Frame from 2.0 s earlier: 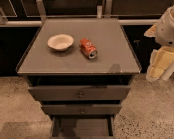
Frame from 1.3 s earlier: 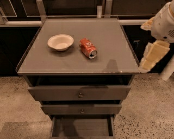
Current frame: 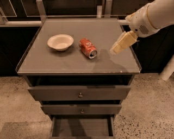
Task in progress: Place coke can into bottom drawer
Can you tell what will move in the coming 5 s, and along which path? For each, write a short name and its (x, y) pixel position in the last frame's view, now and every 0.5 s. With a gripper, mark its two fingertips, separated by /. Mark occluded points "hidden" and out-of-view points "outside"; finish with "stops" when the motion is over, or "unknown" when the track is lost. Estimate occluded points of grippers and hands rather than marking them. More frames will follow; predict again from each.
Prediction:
red coke can: (88, 48) (88, 48) (88, 48) (88, 48) (88, 48) (87, 47) (87, 46) (87, 45) (94, 42) (107, 41) (126, 47)
robot gripper with yellow fingers: (112, 52)/(126, 18) (96, 54)/(114, 27) (87, 56)/(105, 34) (84, 57)/(101, 38) (82, 57)/(99, 39) (82, 55)/(96, 40) (84, 52)/(93, 43) (85, 51)/(93, 42) (93, 49)/(100, 38) (107, 48)/(114, 37) (125, 55)/(133, 43)

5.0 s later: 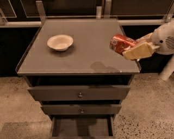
red coke can: (126, 47) (133, 61) (131, 65) (131, 84) (129, 103) (125, 112) (126, 110) (122, 111) (115, 114) (110, 117) (108, 118)
robot gripper with yellow fingers: (125, 55)/(133, 43) (131, 67)/(139, 57) (129, 71)/(137, 61) (129, 89)/(137, 81) (127, 109)/(135, 101) (121, 117)/(130, 111) (122, 116)/(130, 110) (118, 116)/(126, 111) (111, 119)/(120, 114) (106, 121)/(114, 117) (105, 122)/(113, 118)

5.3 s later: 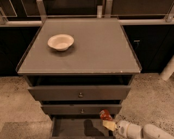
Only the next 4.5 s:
red coke can: (107, 119) (103, 123) (100, 126) (96, 128) (93, 128) (92, 127) (92, 127) stops
robot gripper with yellow fingers: (104, 123)/(111, 119) (100, 126)/(108, 122) (97, 128)/(104, 125) (94, 130)/(100, 127) (91, 129)/(97, 126) (90, 128)/(96, 124) (89, 128)/(95, 125) (88, 128)/(95, 124) stops

